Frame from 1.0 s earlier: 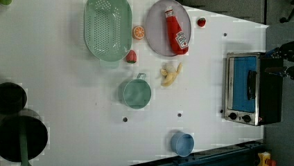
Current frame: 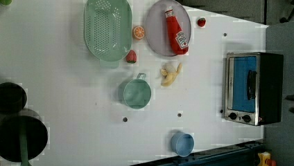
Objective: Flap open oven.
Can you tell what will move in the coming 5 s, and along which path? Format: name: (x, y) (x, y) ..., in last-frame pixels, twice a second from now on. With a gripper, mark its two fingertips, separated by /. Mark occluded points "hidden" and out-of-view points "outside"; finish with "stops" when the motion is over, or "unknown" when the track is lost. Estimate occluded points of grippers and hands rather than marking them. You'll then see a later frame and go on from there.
blue oven door with black handle: (244, 84) (244, 84) (244, 84) (244, 84) (244, 84) (244, 84) (244, 84) (241, 84) (237, 84) (231, 84) (220, 83)
robot gripper: (286, 99)/(286, 97) (271, 106)/(270, 103) (272, 102)/(272, 99) (270, 96)/(270, 94) (264, 91)/(264, 89) (255, 89)/(255, 87) (253, 87)/(253, 85) (244, 86)/(244, 84) (235, 86)/(235, 84) (224, 85)/(224, 83) (211, 86)/(211, 83)

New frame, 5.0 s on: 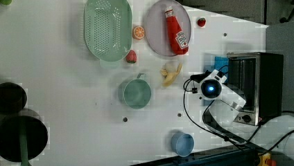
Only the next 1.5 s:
robot gripper: (209, 86)/(209, 83) (209, 82)/(209, 80) (217, 77)/(217, 74) (241, 79)/(241, 76)

